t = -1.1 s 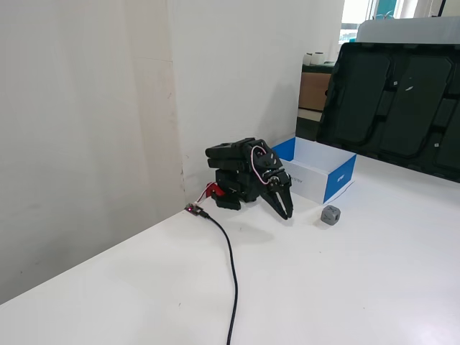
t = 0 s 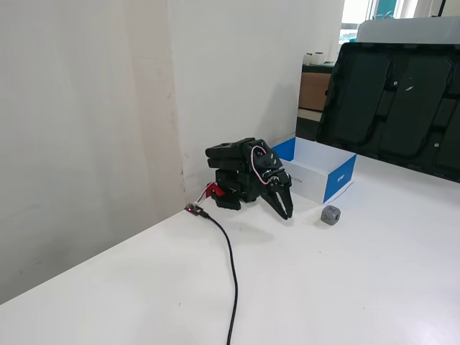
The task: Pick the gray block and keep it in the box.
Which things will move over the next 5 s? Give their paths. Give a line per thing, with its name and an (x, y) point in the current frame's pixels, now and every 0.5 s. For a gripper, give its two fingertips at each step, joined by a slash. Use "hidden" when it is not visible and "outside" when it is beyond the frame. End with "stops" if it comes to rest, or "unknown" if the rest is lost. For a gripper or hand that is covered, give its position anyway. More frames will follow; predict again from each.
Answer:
gray block: (331, 215) (331, 215) (331, 215) (331, 215) (331, 215) (331, 215) (331, 215) (331, 215) (331, 215) (331, 213) (335, 202)
gripper: (289, 219)/(289, 219) (290, 218)/(290, 218) (291, 217)/(291, 217) (297, 205)/(297, 205) (308, 192)/(308, 192) (317, 189)/(324, 189) (318, 199)/(333, 203) (318, 208)/(334, 214) (321, 211)/(339, 217) (324, 216)/(340, 222) (325, 215)/(336, 219)

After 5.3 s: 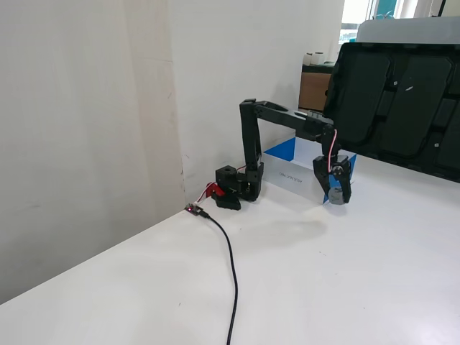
gray block: (337, 196) (337, 154) (314, 142) (315, 148) (322, 168) stops
gripper: (332, 200)/(343, 202) (333, 157)/(345, 155) (304, 152)/(313, 148) (306, 151)/(317, 145) (313, 152)/(315, 150) (320, 172)/(322, 171) (305, 194)/(305, 194) (304, 205)/(304, 205) (296, 215)/(296, 215) stops

